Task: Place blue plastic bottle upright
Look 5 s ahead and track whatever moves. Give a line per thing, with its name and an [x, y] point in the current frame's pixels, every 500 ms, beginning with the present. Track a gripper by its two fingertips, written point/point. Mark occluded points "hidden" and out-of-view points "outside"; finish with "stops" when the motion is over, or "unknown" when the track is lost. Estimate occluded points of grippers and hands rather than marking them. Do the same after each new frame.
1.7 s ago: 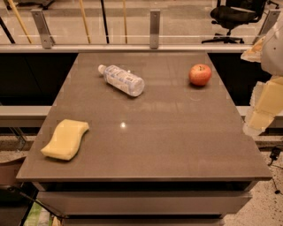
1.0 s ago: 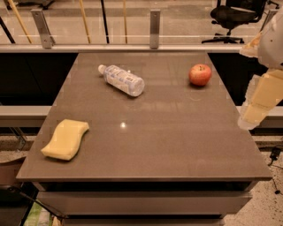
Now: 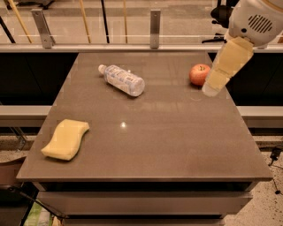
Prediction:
robot gripper: [209, 93]/[226, 37] [183, 81]/[212, 30] [159, 71]/[197, 27] [141, 66]/[185, 27] [131, 68]/[175, 32] [120, 71]/[163, 39] [111, 75]/[153, 44] [105, 78]/[144, 49] [103, 81]/[141, 54] [104, 83]/[140, 59] [105, 85]/[142, 62]

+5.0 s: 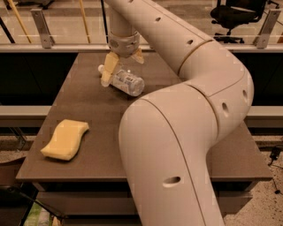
clear plastic bottle with blue label: [123, 81] [123, 81] [123, 81] [121, 81] [118, 81] [117, 81] [118, 78] [121, 74] [125, 68] [125, 61] [124, 57]
robot gripper: [105, 85]/[142, 62] [103, 86]/[140, 65] [103, 89]/[136, 69] [107, 90]/[130, 73] [109, 89]/[126, 74] [109, 88]/[125, 74] [110, 85]/[126, 72] [112, 81]/[128, 68] [115, 75]/[130, 63] [116, 69]/[129, 57] [114, 65]/[126, 53]

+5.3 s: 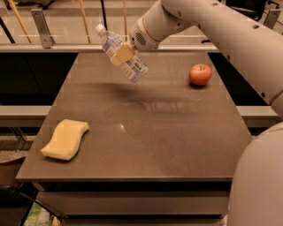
robot gripper: [113, 62]/[124, 50] [113, 61]/[124, 49] [113, 60]/[123, 48] [113, 59]/[123, 47] [114, 58]/[123, 47] [114, 61]/[123, 50] [115, 65]/[123, 54] stops

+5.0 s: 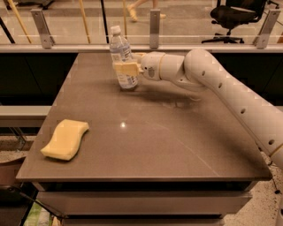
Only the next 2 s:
clear plastic bottle with blue label: [122, 60] [122, 60] [122, 59] [117, 57] [102, 50]
robot gripper: [114, 67]/[123, 56] [114, 67]/[123, 56] [113, 67]/[124, 55] [112, 70]/[127, 54] [109, 76]/[136, 52]

